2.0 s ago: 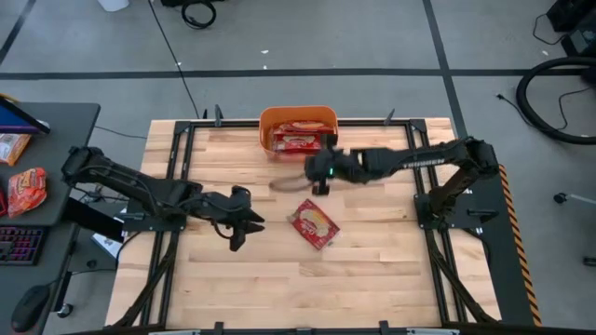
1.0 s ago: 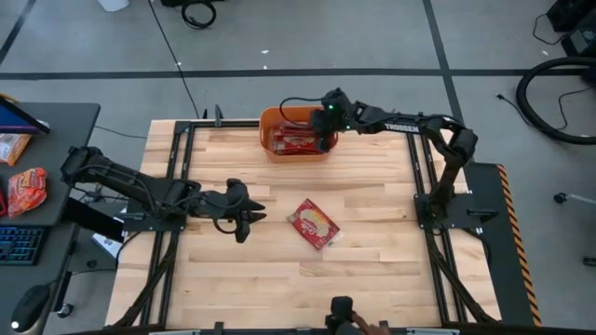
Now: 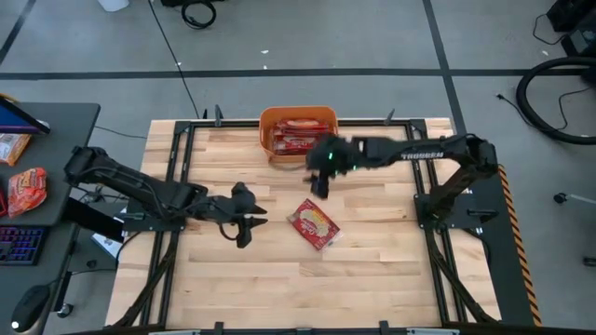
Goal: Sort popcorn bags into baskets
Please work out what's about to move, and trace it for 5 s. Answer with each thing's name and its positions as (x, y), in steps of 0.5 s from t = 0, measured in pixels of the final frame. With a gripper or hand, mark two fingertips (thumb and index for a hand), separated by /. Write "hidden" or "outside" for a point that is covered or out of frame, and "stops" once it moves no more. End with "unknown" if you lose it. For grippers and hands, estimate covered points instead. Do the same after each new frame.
red popcorn bag with yellow print: (314, 224) (314, 224) (314, 224) (314, 224) (311, 225) (305, 226) (300, 228) (292, 237) (286, 242) stops
robot's left gripper: (267, 212)/(268, 220) (265, 233)/(266, 240) (272, 236)/(273, 243) (270, 236)/(271, 244) (270, 231)/(271, 238) (270, 229)/(271, 236) (272, 238)/(272, 247) (275, 234)/(277, 248) stops
robot's right gripper: (303, 178)/(306, 168) (313, 226)/(317, 214) (314, 259)/(317, 245) (316, 255)/(319, 240) (317, 251)/(319, 237) (323, 242)/(324, 235) (314, 244)/(314, 244) (304, 245)/(304, 244) (298, 245)/(298, 245) (299, 241)/(299, 241) (290, 242)/(290, 242)

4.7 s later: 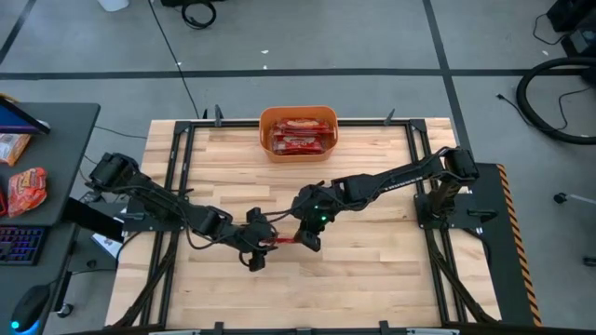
red popcorn bag with yellow print: (284, 241) (285, 242) (286, 238) (291, 200) (298, 152) (304, 117) (306, 128) stops
hand on the left: outside outside outside outside outside outside (275, 330)/(267, 311) (262, 333)/(251, 325) outside outside outside
robot's left gripper: (277, 236)/(278, 247) (276, 242)/(276, 250) (274, 248)/(274, 250) (277, 217)/(278, 219) (283, 154)/(284, 156) (290, 121)/(291, 123) (291, 124)/(292, 128) (285, 117)/(289, 127) (293, 134)/(295, 141) (292, 158)/(293, 164) (278, 159)/(279, 164)
robot's right gripper: (296, 241)/(296, 241) (284, 241)/(284, 240) (284, 238)/(284, 236) (316, 186)/(317, 183) (335, 147)/(337, 145) (335, 139)/(337, 136) (338, 145)/(339, 142) (339, 141)/(340, 139) (342, 152)/(342, 152) (357, 155)/(357, 154) (356, 162)/(356, 162)

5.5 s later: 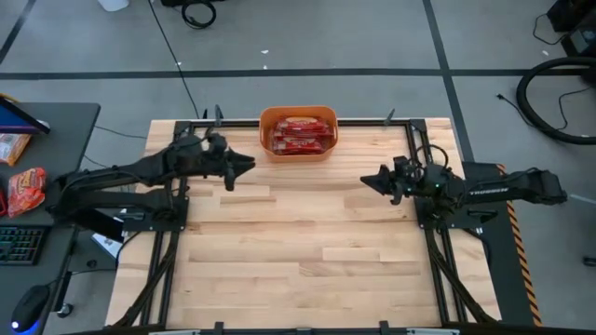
robot's left gripper: (256, 159)/(257, 163) (230, 154)/(232, 158) (212, 160)/(212, 165) (222, 177)/(221, 182) (232, 185)/(232, 189) (232, 179)/(234, 185) stops
robot's right gripper: (360, 177)/(360, 177) (363, 181)/(363, 181) (371, 163)/(371, 163) (367, 172)/(367, 172) stops

